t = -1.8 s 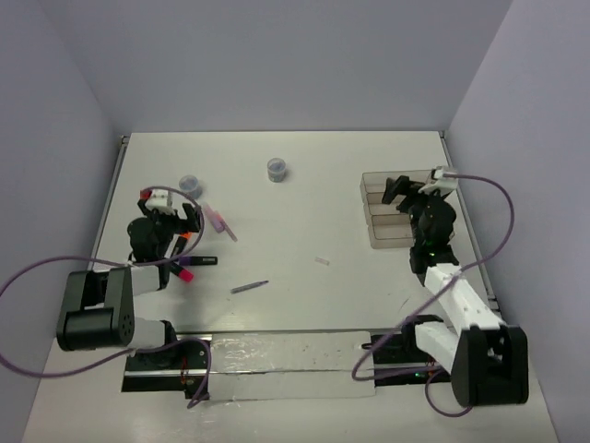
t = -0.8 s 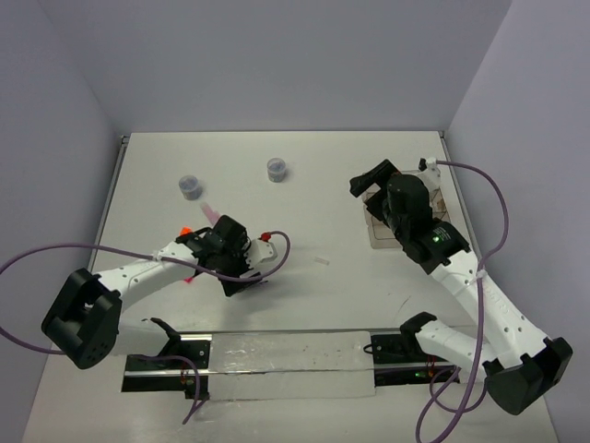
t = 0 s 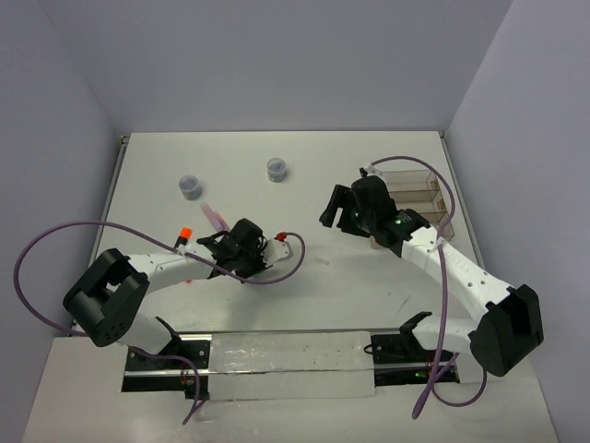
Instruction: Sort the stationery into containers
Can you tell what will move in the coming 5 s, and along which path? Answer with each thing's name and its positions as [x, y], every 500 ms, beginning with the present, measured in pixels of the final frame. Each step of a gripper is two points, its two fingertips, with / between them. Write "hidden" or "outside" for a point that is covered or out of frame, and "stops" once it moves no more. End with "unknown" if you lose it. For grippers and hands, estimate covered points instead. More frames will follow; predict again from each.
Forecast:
blue-grey pen: hidden hidden [227, 231] [226, 232] [225, 233] [225, 233] [225, 233] [226, 230] [228, 221] [230, 213] [232, 209]
clear pen cap: [322, 261] [322, 261] [322, 261] [322, 261] [322, 261] [321, 258] [320, 256] [316, 245] [307, 212] [298, 179] [279, 171]
robot's left gripper: [255, 272]/[255, 272] [241, 261]/[241, 261] [229, 225]/[229, 225] [228, 227]/[228, 227] [228, 231]/[228, 231] [229, 232]/[229, 232] [229, 232]/[229, 232] [229, 233]/[229, 233] [232, 236]/[232, 236] [234, 208]/[234, 208] [232, 210]/[232, 210]
robot's right gripper: [321, 218]/[345, 225] [319, 232]/[331, 247] [317, 246]/[326, 267] [316, 251]/[323, 270] [317, 252]/[322, 267] [324, 253]/[328, 264] [321, 249]/[326, 261] [320, 253]/[320, 254] [312, 227]/[314, 228] [302, 158]/[304, 157] [274, 170]/[276, 169]

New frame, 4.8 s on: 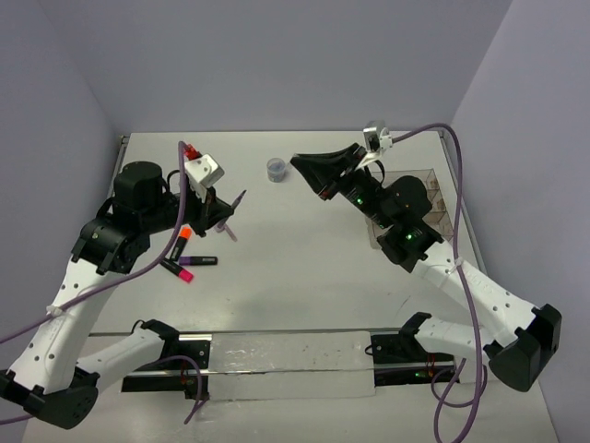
blue-grey pen: [231, 208] [232, 210] [233, 209] [234, 206] [234, 204] [235, 202] [234, 201] [227, 198] [223, 198] [221, 201] [229, 206]
clear pen cap: [293, 160] [259, 187] [249, 186] [246, 186] [243, 186] [243, 184] [241, 183] [232, 182] [229, 183] [227, 187] [228, 197]
robot's left gripper: [233, 209]/[233, 209] [233, 211]/[233, 211] [234, 210]/[234, 210] [235, 208]/[235, 208] [236, 203]/[236, 203] [237, 200]/[237, 200] [236, 198]/[236, 198] [229, 195]/[229, 195] [225, 195]/[225, 195] [222, 202]/[222, 202] [220, 187]/[220, 187]
robot's right gripper: [293, 156]/[294, 155] [258, 181]/[259, 180] [249, 179]/[250, 178] [250, 176]/[251, 175] [246, 177]/[247, 175] [245, 177]/[245, 175] [241, 178]/[242, 177] [232, 178]/[233, 177] [230, 180]/[231, 179] [227, 187]/[228, 186] [211, 196]/[222, 185]

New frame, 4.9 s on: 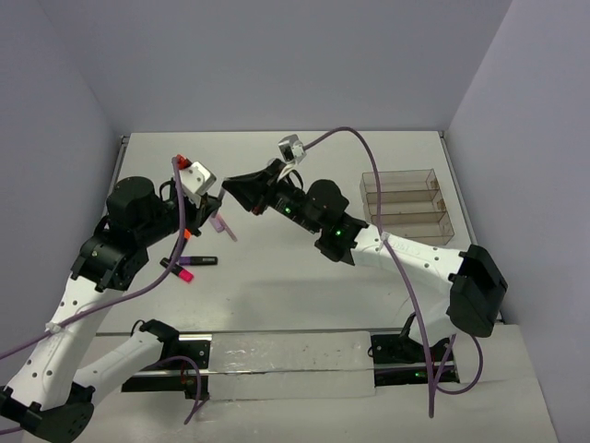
blue-grey pen: [219, 198] [255, 226] [255, 216] [253, 203] [253, 193] [253, 187] [254, 186] [258, 204] [261, 214] [257, 210] [253, 206]
clear pen cap: [224, 186] [240, 227] [241, 218] [240, 206] hidden [241, 190] [242, 192] [247, 211] [250, 222] [246, 217] [242, 213]
robot's left gripper: [221, 200]/[221, 200] [216, 168]/[216, 168] [217, 170]/[217, 170] [243, 166]/[259, 183] [240, 177]/[254, 191] [245, 185]/[252, 192] [250, 190]/[251, 191] [251, 213]/[253, 215] [249, 211]/[260, 220] [224, 172]/[240, 181] [242, 194]/[256, 204]
robot's right gripper: [222, 185]/[225, 182] [229, 203]/[241, 186] [262, 190]/[276, 179] [286, 189]/[299, 184] [302, 195]/[317, 189] [305, 198]/[321, 193] [309, 198]/[325, 194] [331, 209]/[349, 210] [376, 200]/[404, 205] [398, 212]/[425, 222] [392, 202]/[420, 210]

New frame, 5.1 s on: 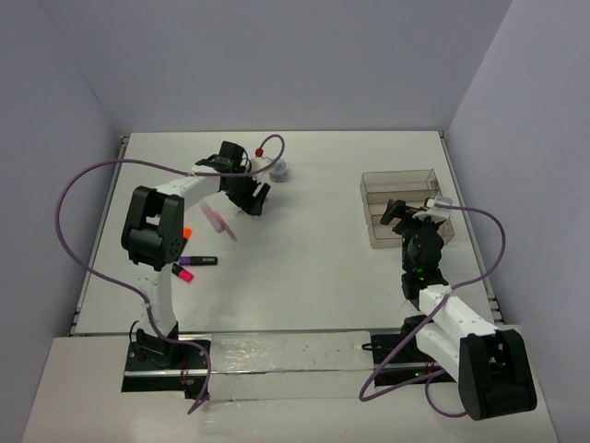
blue-grey pen: [252, 205] [249, 202] [281, 191] hidden hidden hidden hidden [400, 229] [400, 229] [400, 229] hidden
clear pen cap: [241, 212] [238, 210] [269, 199] hidden hidden hidden hidden [388, 232] [388, 232] [388, 232] hidden
black highlighter with orange cap: [181, 244] [181, 244] hidden [181, 244] [181, 244] [181, 244] [181, 244] [181, 244] [180, 243] [175, 239] [190, 222]
robot's left gripper: [246, 202]/[260, 213] [250, 204]/[250, 204] [282, 193]/[282, 193] [394, 191]/[394, 191] [403, 213]/[403, 213] [402, 218]/[413, 240] [373, 184]/[387, 210] [206, 200]/[229, 213] [169, 251]/[194, 255] [175, 245]/[177, 245] [185, 224]/[189, 224]
robot's right gripper: [392, 199]/[420, 207] [392, 193]/[420, 200] [409, 172]/[439, 183] [434, 177]/[466, 189] [429, 184]/[462, 193] [426, 186]/[459, 194] [414, 182]/[446, 187] [363, 186]/[388, 187] [324, 207]/[349, 204] [327, 204]/[353, 201] [305, 200]/[327, 199]

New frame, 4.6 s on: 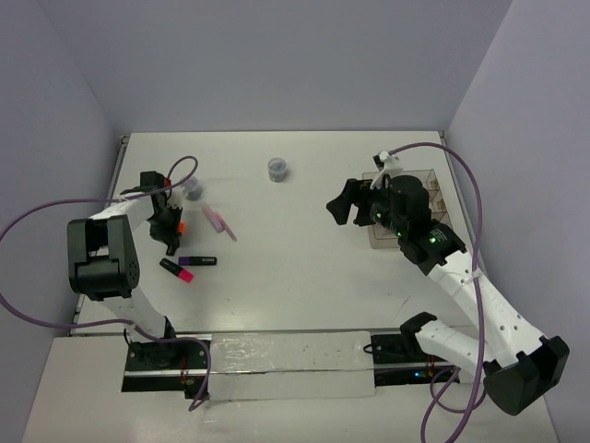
black highlighter with orange cap: [175, 239] [193, 219] [210, 199] [225, 183] [232, 177] [377, 187] [405, 203] [397, 209] [386, 207] stops
black highlighter with purple cap: [198, 261] [198, 261] [198, 261] [198, 261] [198, 261] [198, 261] [198, 261] [198, 261] [198, 261] [198, 261] [203, 247]
robot's left gripper: [176, 245]/[177, 245] [185, 218]/[189, 218] [221, 189]/[225, 191] [224, 185]/[228, 187] [218, 177]/[236, 186] [204, 192]/[229, 204] [188, 207]/[214, 221] [182, 229]/[201, 250] [192, 254]/[201, 278] [193, 250]/[200, 267] [196, 250]/[199, 256]
robot's right gripper: [328, 204]/[353, 201] [299, 200]/[320, 198] [218, 163]/[233, 168] [219, 164]/[235, 172] [223, 169]/[227, 171] [374, 172]/[377, 176] [409, 194]/[411, 200] [409, 176]/[418, 200] [409, 162]/[422, 183] [407, 164]/[420, 184] [403, 165]/[418, 185]

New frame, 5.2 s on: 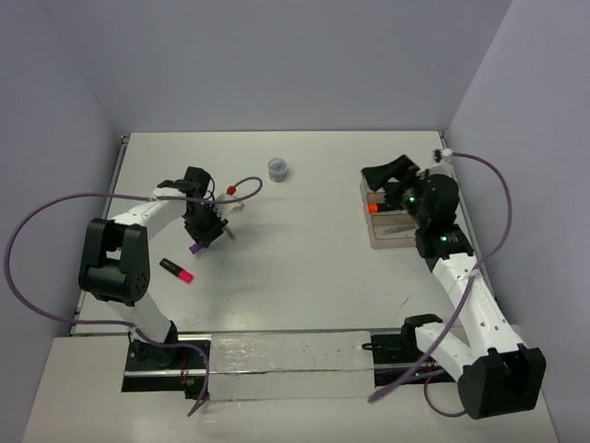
black highlighter with purple cap: [206, 240] [219, 193] [220, 187] [220, 184] [300, 189] [394, 196] [392, 214] [391, 217] [391, 218] [391, 218] hidden
black highlighter with pink cap: [177, 270] [177, 270] [177, 270] [177, 270] [177, 270] [177, 270] [177, 270] [178, 267] [179, 264] [186, 263] [218, 209]
robot's left gripper: [204, 240]/[208, 246] [220, 191]/[225, 196] [220, 185]/[225, 189] [218, 183]/[224, 187] [185, 191]/[208, 212] [163, 239]/[177, 266] [160, 244]/[171, 272] [170, 248]/[172, 276] [174, 250]/[174, 274] [181, 261]/[183, 267] [216, 214]/[219, 219]
robot's right gripper: [365, 169]/[383, 182] [251, 178]/[270, 181] [219, 173]/[236, 178] [219, 173]/[221, 174] [346, 157]/[348, 159] [400, 189]/[402, 191] [395, 191]/[405, 209] [399, 181]/[410, 200] [400, 176]/[412, 195] [402, 173]/[413, 191] [311, 184]/[327, 192]

